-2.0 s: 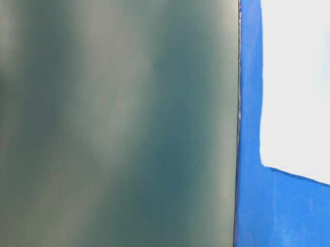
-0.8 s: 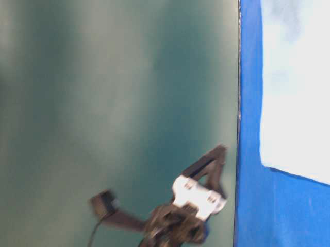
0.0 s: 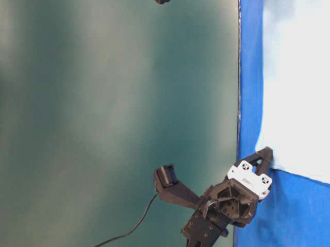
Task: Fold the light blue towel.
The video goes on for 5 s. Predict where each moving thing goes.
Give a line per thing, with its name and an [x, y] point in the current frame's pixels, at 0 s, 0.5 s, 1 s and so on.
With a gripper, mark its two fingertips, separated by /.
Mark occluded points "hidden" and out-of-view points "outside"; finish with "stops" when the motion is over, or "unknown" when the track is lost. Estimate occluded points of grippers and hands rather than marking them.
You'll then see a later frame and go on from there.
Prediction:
light blue towel: [297, 89] [295, 90] [290, 90] [300, 92] [311, 92] [315, 92] stops
left gripper: [268, 148]/[272, 150] [265, 151]/[269, 153] [257, 149]/[262, 152] [281, 159]/[287, 163] [302, 173]/[316, 170] [311, 179]/[329, 175] [309, 175]/[328, 186] [290, 168]/[312, 179] [286, 162]/[294, 167] [318, 164]/[324, 168] [316, 164]/[322, 168]

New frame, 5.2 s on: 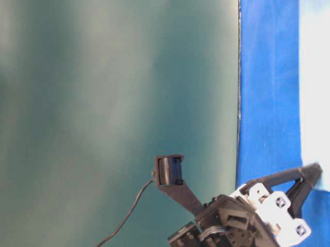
light blue towel: [316, 94] [275, 93] [267, 60] [260, 26] [248, 17] hidden [304, 5] [300, 30] [296, 58] [296, 62] [296, 62]
left gripper: [316, 164]/[321, 168] [234, 162]/[240, 166] [215, 92]/[221, 96] [196, 22]/[204, 26] [181, 1]/[190, 2] outside [317, 0]/[327, 0] [324, 16]/[329, 17] [329, 28]/[329, 31] [282, 90]/[287, 95] [210, 175]/[221, 181]
right gripper: outside outside outside [181, 35]/[185, 32] [178, 38]/[181, 36] outside [223, 61]/[226, 58] [227, 77]/[231, 73] [228, 95]/[232, 92] [203, 68]/[206, 65] outside

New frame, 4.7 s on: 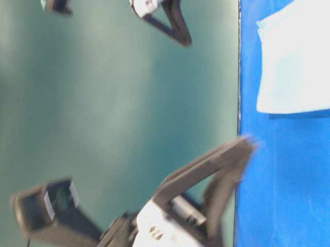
light blue towel: [296, 62] [296, 62] [296, 62] [296, 62] [296, 62] [298, 60] [299, 59] [289, 61] [288, 59] [301, 58] [312, 55]
left gripper: [246, 137]/[256, 143] [184, 202]/[194, 210] [178, 204]/[188, 211] [202, 131]/[209, 134] [247, 106]/[252, 109] [265, 105]/[269, 108] [268, 106]/[271, 110] [241, 107]/[245, 110] [243, 111]/[248, 114] [286, 101]/[293, 106] [318, 102]/[320, 104]
right gripper: [187, 46]/[191, 44] outside outside [210, 5]/[215, 3] [252, 32]/[255, 29] [267, 31]/[270, 27] [267, 31]/[270, 25] [244, 31]/[247, 28] [241, 27]/[245, 24] outside outside

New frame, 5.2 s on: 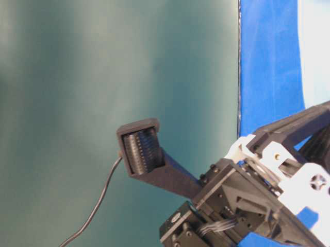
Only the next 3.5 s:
left gripper: [329, 102]/[329, 103] [323, 101]/[328, 103] [272, 109]/[296, 116] [185, 166]/[199, 184] outside outside outside outside

